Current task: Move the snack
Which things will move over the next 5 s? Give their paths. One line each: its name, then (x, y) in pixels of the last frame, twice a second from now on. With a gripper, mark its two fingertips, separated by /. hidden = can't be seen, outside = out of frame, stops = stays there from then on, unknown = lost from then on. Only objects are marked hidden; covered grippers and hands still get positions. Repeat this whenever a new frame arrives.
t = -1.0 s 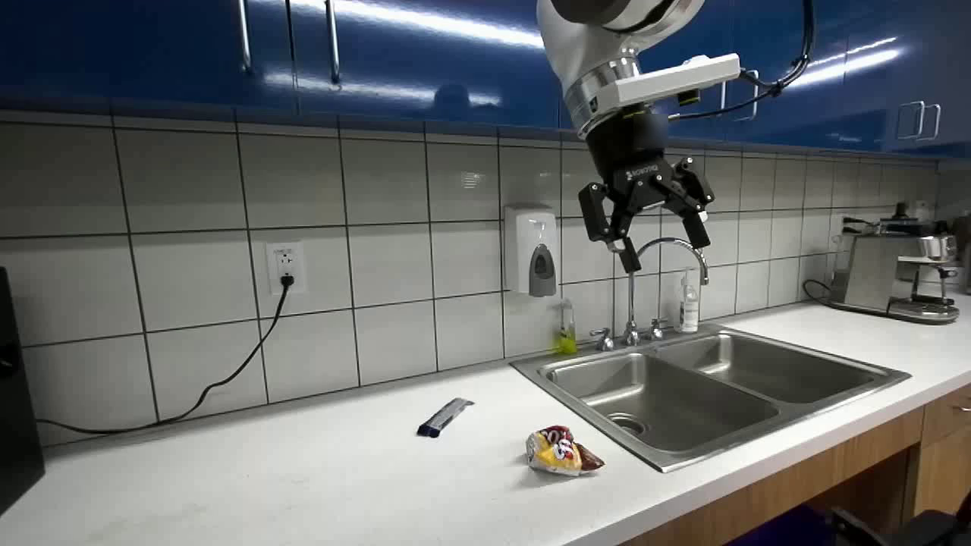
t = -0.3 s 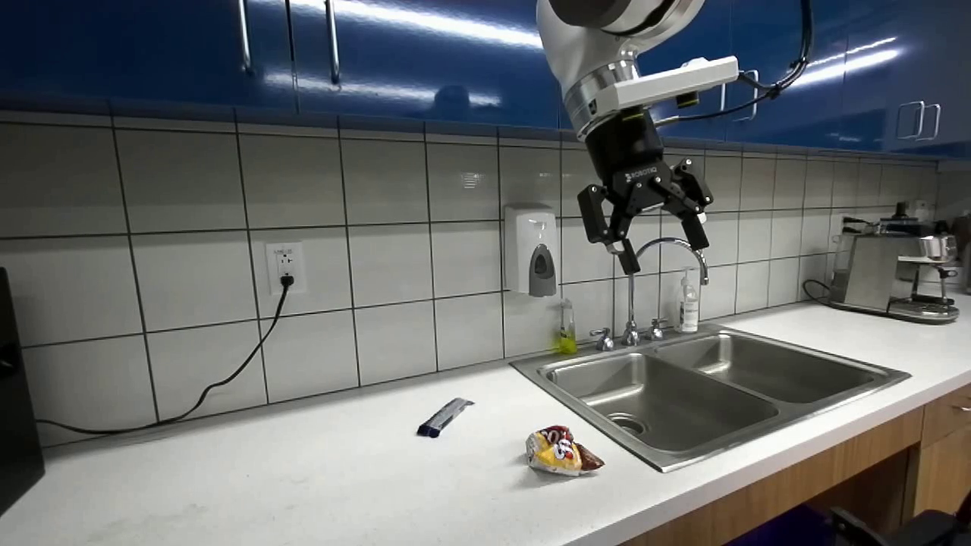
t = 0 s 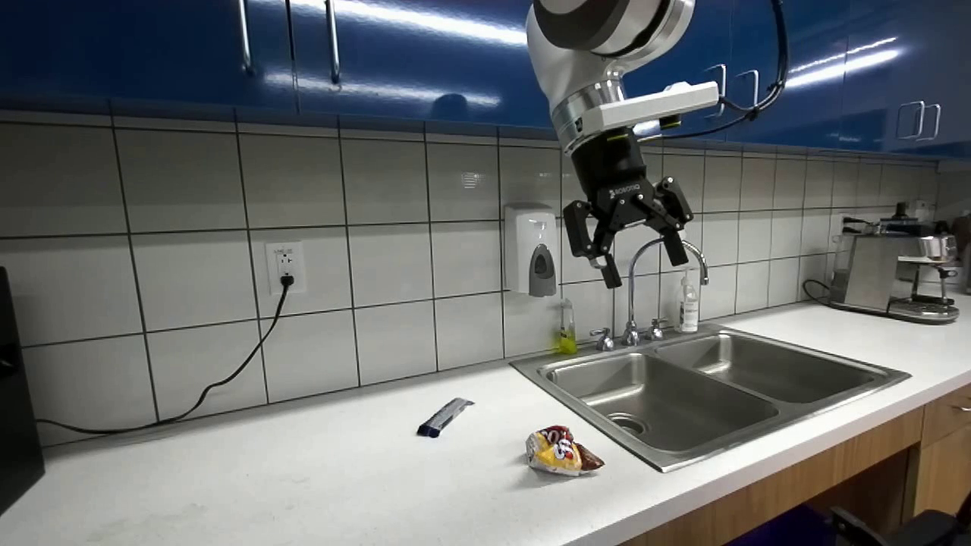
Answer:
gripper: (676, 265)/(618, 285) (631, 289)/(584, 305) (615, 324)/(575, 339) (601, 369)/(562, 385) (610, 397)/(572, 415) (596, 407)/(558, 424) (580, 415)/(542, 430) (572, 425)/(534, 440) (578, 421)/(539, 436) (587, 412)/(546, 428) (599, 407)/(556, 424)

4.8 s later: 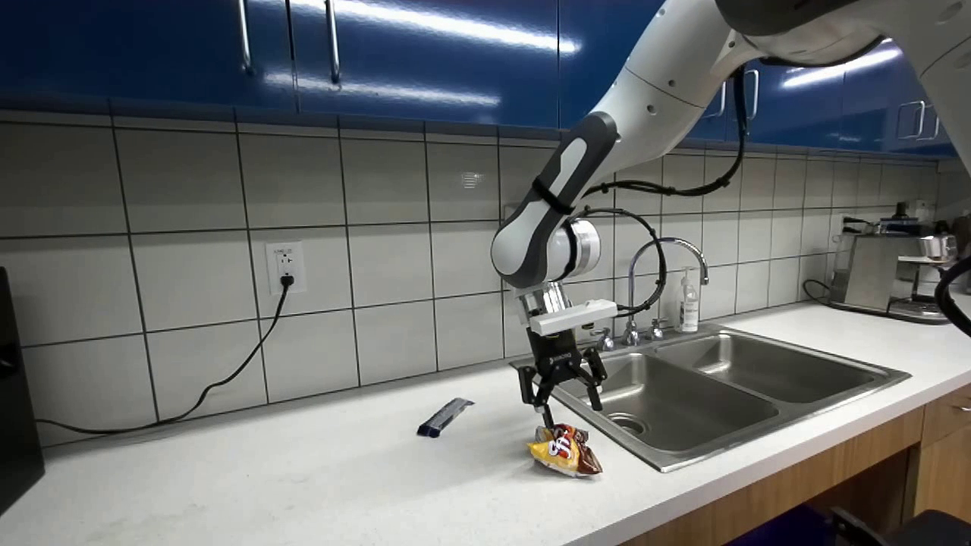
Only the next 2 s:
gripper: (595, 410)/(553, 426) (606, 391)/(561, 407) (633, 374)/(585, 391) (678, 348)/(626, 369) (691, 340)/(638, 361)

